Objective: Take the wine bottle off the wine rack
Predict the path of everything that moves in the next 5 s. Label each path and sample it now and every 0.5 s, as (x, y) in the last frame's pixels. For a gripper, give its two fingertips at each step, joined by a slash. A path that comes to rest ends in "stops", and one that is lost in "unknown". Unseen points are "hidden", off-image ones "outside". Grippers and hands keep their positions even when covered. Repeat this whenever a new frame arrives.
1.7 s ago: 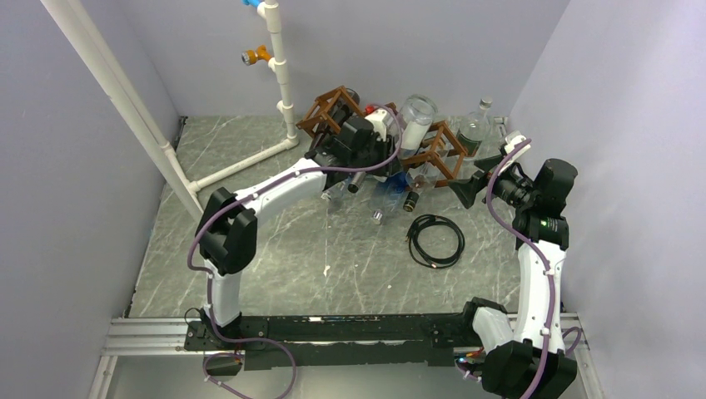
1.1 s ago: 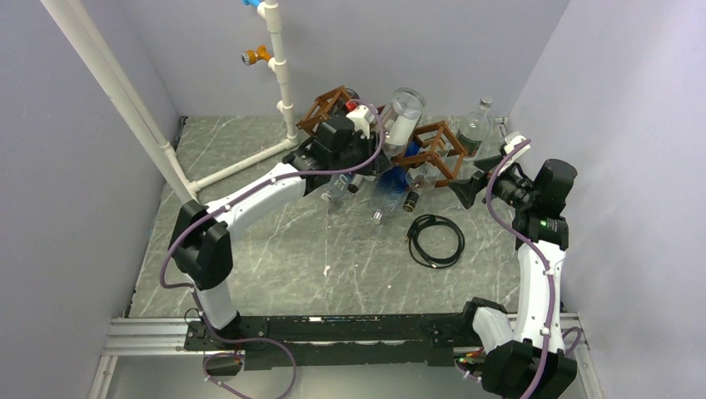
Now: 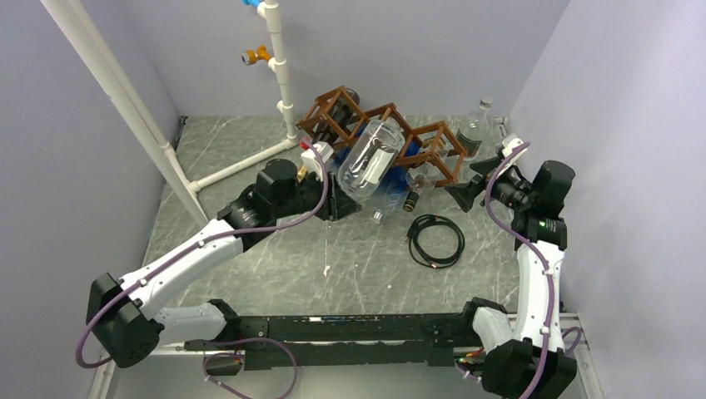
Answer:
round clear glass bottle with silver cap: (367, 163) (357, 181) (352, 200) (356, 220) (360, 238) (362, 252) (365, 261) (368, 260) (367, 261) (368, 260) (369, 256)
robot's left gripper: (354, 202)/(361, 205) (341, 222)/(348, 226) (331, 242)/(337, 247) (328, 258)/(334, 263) (330, 271)/(335, 275) (332, 281)/(338, 284) (337, 286)/(343, 289) (342, 285)/(348, 288) (341, 286)/(348, 288) (350, 274)/(359, 279) (354, 268)/(362, 272)
robot's right gripper: (446, 185)/(470, 165) (443, 189)/(465, 166) (441, 195)/(460, 170) (439, 200)/(457, 174) (436, 212)/(450, 182) (430, 221)/(441, 187) (401, 255)/(398, 220) (392, 271)/(383, 238) (390, 269)/(381, 239) stops

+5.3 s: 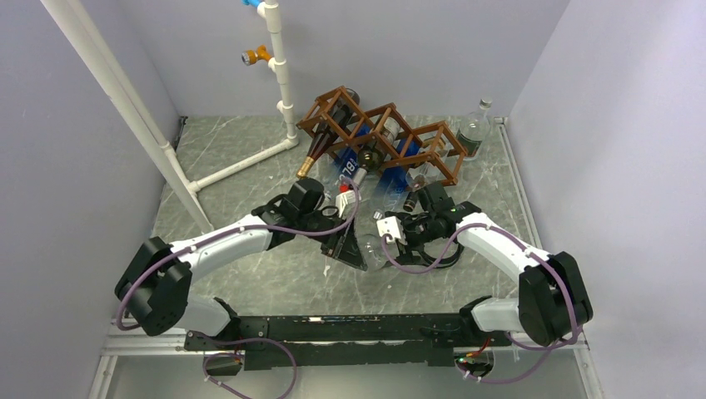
round clear glass bottle with silver cap: (372, 254) (379, 250) (384, 247) (386, 246) (388, 246) (389, 246) (389, 246) (389, 246) (395, 248) (410, 250) (429, 244)
robot's left gripper: (359, 265)/(367, 268) (367, 257)/(374, 259) (376, 249)/(382, 250) (379, 244)/(384, 247) (373, 240)/(379, 247) (325, 207)/(338, 220) (282, 198)/(308, 214) (277, 196)/(304, 212) (276, 195)/(303, 211) (273, 194)/(301, 210) (271, 193)/(299, 209)
robot's right gripper: (393, 264)/(385, 235) (395, 263)/(388, 234) (399, 268)/(393, 238) (402, 267)/(397, 235) (404, 259)/(401, 226) (403, 248)/(400, 213) (390, 248)/(386, 218) (384, 241)/(382, 219) (386, 240)/(384, 228) (405, 244)/(404, 232) (429, 232)/(430, 219)

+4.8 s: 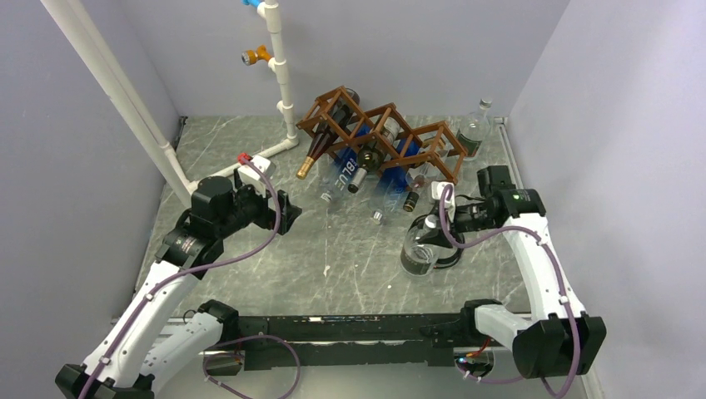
round clear glass bottle with silver cap: (420, 249) (440, 239) (452, 228) (466, 212) (478, 199) (486, 186) (488, 173) (487, 163) (487, 158) stops
robot's right gripper: (418, 240)/(418, 227) (437, 226)/(440, 214) (452, 209)/(458, 200) (469, 189)/(477, 182) (482, 174)/(492, 169) (490, 164)/(500, 162) (495, 147)/(505, 145) (492, 137)/(502, 136) (491, 132)/(501, 132) stops

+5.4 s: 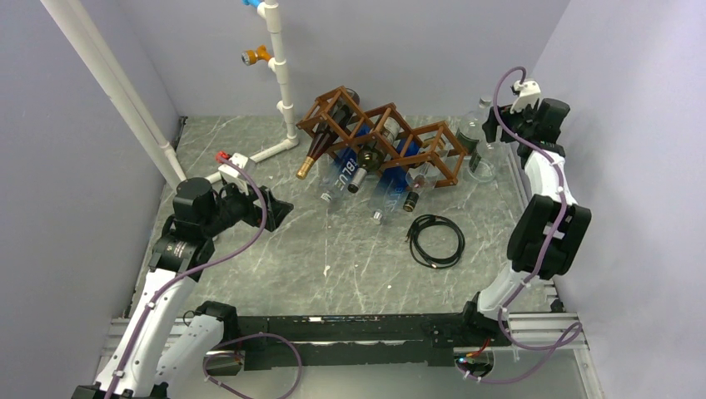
robot's left gripper: (265, 191)/(291, 204) (266, 190)/(292, 204) (274, 194)/(297, 207) (279, 198)/(301, 210) (289, 206)/(307, 215) (315, 212)/(333, 226) (337, 212)/(357, 226) (368, 201)/(389, 212) (388, 198)/(412, 207) (391, 187)/(419, 194) (397, 186)/(424, 193)
robot's right gripper: (483, 126)/(508, 120) (490, 137)/(521, 132) (479, 155)/(510, 146) (461, 181)/(488, 167) (455, 195)/(480, 181) stops

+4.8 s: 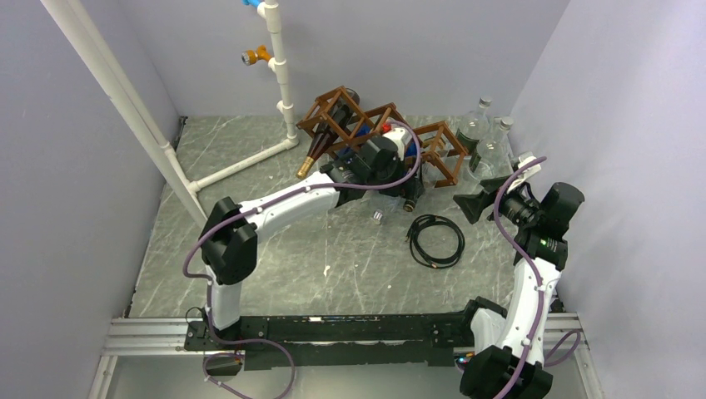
square clear bottle with black and gold label: (427, 171) (427, 171) (427, 171) (427, 171) (427, 171) (427, 170) (425, 172) (419, 178) (410, 187) (401, 194) (394, 201)
robot's left gripper: (396, 186)/(423, 192) (400, 188)/(426, 195) (406, 191)/(429, 197) (410, 193)/(430, 197) (412, 195)/(430, 198) (416, 196)/(427, 198) (415, 197)/(424, 199) (401, 209)/(410, 212) (390, 217)/(398, 220) (376, 228)/(384, 232) (366, 237)/(373, 241)

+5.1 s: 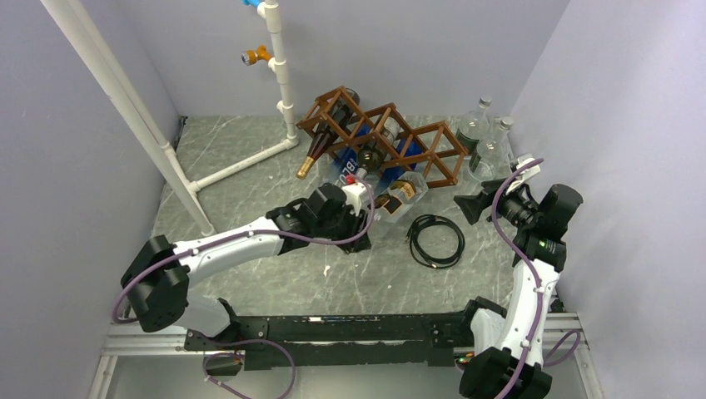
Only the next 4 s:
square clear bottle with black and gold label: (393, 203) (389, 214) (385, 233) (386, 240) (390, 239) (389, 241) stops
robot's left gripper: (363, 240)/(370, 245) (356, 251)/(362, 256) (349, 265)/(355, 270) (349, 273)/(355, 278) (353, 275)/(358, 280) (354, 278)/(359, 282) stops
robot's right gripper: (456, 196)/(482, 182) (457, 196)/(483, 182) (452, 202)/(476, 185) (443, 213)/(459, 190) (409, 242)/(409, 206) (405, 259)/(391, 224) (403, 265)/(386, 233) (399, 262)/(383, 233) (395, 258)/(383, 235)

